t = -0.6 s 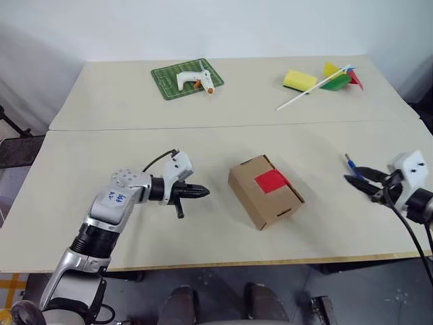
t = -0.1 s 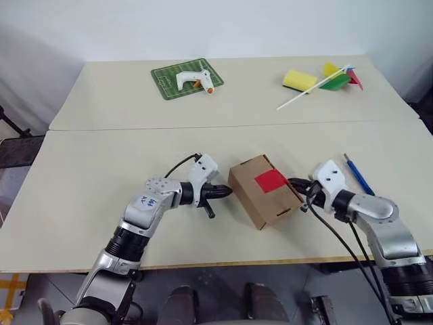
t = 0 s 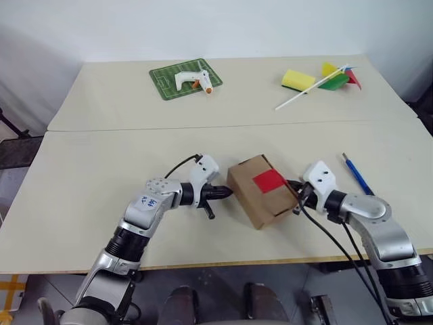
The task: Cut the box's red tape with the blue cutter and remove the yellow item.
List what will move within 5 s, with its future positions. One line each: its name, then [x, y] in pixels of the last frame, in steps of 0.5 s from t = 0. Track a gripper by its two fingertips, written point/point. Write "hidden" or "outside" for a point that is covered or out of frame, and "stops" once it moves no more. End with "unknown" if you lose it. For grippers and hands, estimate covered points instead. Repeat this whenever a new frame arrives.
cardboard box with red tape: [262, 192] [253, 199] [243, 207] [243, 207] [247, 207] [249, 207] [249, 207] [248, 206] [245, 206] [256, 197] [274, 183]
left gripper: [233, 191]/[233, 193] [217, 198]/[217, 200] [202, 206]/[202, 208] [229, 193]/[229, 195] [235, 191]/[235, 193] [235, 191]/[235, 193] [235, 191]/[235, 193] [234, 191]/[234, 193] [231, 191]/[231, 193] [238, 186]/[238, 188] [247, 181]/[247, 183]
right gripper: [283, 183]/[285, 180] [277, 192]/[285, 183] [271, 200]/[285, 186] [261, 194]/[281, 180] [269, 196]/[290, 186] [272, 203]/[292, 193] [274, 205]/[286, 199] [270, 203]/[272, 202] [257, 206]/[260, 207] [265, 195]/[268, 196] [282, 178]/[284, 178]

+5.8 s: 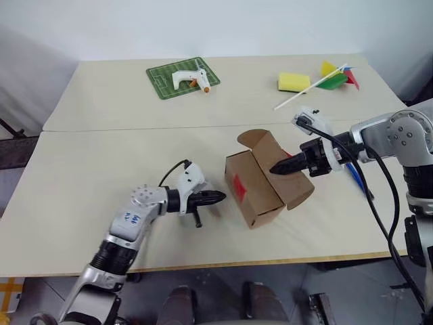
cardboard box with red tape: [268, 179] [269, 179] [276, 178] [281, 185] [277, 194] [276, 191] [273, 189] [279, 190] [284, 191] [283, 188] [279, 183]
yellow plush toy: hidden hidden hidden [249, 198] [248, 204] [242, 206] [239, 205] [243, 204] [247, 203] [222, 195] [180, 183]
left gripper: [226, 195]/[226, 197] [240, 171]/[240, 173] [250, 175]/[250, 177] [222, 204]/[222, 206] [216, 202]/[216, 204] [199, 195]/[206, 209] [133, 198]/[143, 220] [187, 196]/[190, 219] [240, 194]/[237, 218] [221, 189]/[221, 203] [175, 180]/[179, 189]
right gripper: [269, 171]/[271, 171] [272, 169]/[274, 170] [284, 167]/[286, 168] [309, 170]/[311, 170] [304, 181]/[306, 181] [304, 184]/[323, 158] [337, 192]/[342, 151] [347, 221]/[356, 177] [357, 249]/[369, 203] [338, 238]/[352, 193] [307, 221]/[317, 178]

